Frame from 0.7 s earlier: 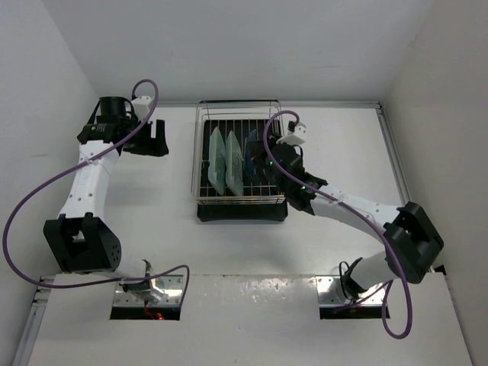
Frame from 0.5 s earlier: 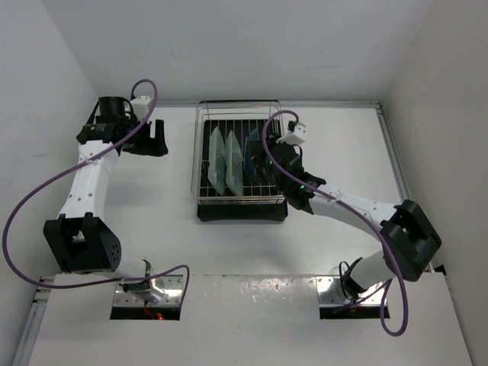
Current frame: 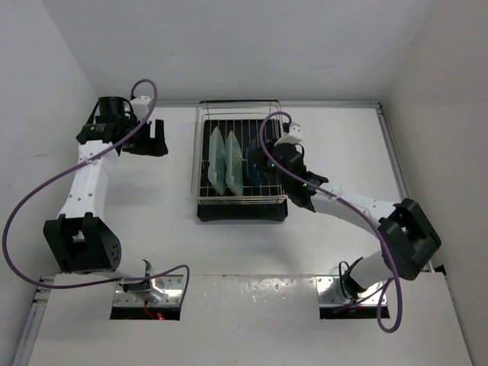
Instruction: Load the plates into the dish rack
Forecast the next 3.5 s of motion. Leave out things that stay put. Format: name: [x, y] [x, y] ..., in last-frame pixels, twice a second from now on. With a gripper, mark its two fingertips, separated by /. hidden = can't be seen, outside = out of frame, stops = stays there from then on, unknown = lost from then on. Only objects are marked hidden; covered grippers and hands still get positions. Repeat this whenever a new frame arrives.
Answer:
robot's left gripper: [145, 147]/[166, 150] [146, 147]/[166, 150] [146, 147]/[166, 150] [145, 147]/[166, 150] [144, 147]/[165, 150] [138, 147]/[160, 149] [131, 152]/[154, 155] [132, 165]/[155, 169]
robot's right gripper: [253, 150]/[253, 150] [246, 151]/[251, 153] [243, 153]/[250, 153] [238, 154]/[247, 154] [237, 149]/[261, 147] [303, 146]/[329, 152] [336, 197]/[363, 208] [332, 204]/[358, 216]

